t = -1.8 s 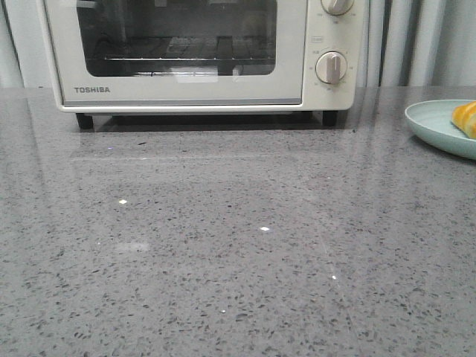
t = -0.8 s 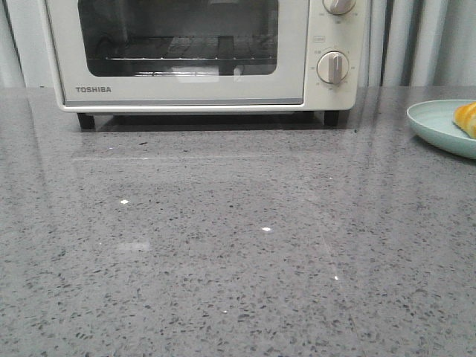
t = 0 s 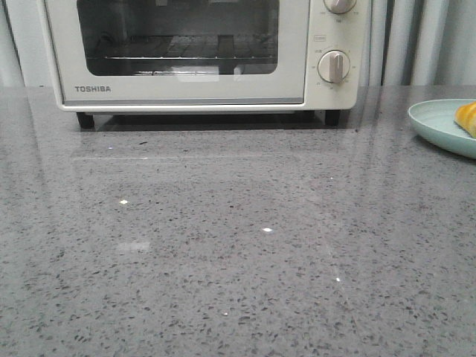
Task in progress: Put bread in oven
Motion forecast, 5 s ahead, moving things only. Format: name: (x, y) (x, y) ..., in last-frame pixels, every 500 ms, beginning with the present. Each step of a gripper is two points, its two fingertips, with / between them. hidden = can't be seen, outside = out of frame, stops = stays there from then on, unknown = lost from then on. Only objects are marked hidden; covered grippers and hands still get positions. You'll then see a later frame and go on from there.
white oven door with glass window: (177, 51) (177, 51) (177, 51) (177, 51) (177, 51) (177, 51) (177, 51) (177, 51) (177, 51) (173, 64) (166, 86)

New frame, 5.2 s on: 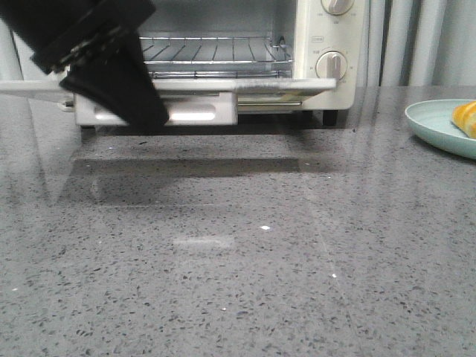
white oven door with glass window: (164, 97) (168, 136) stops
golden croissant: (469, 119) (469, 119) (469, 119) (468, 119) (468, 118) (467, 117) hidden (209, 2) (183, 13) (178, 33) (187, 48)
left gripper: (159, 127)/(143, 118) (137, 176)/(123, 164) outside outside outside outside outside outside outside outside outside
right gripper: outside outside outside outside outside (471, 101)/(475, 112) outside outside (190, 23)/(206, 10) (178, 27)/(210, 7) (166, 34)/(221, 3)

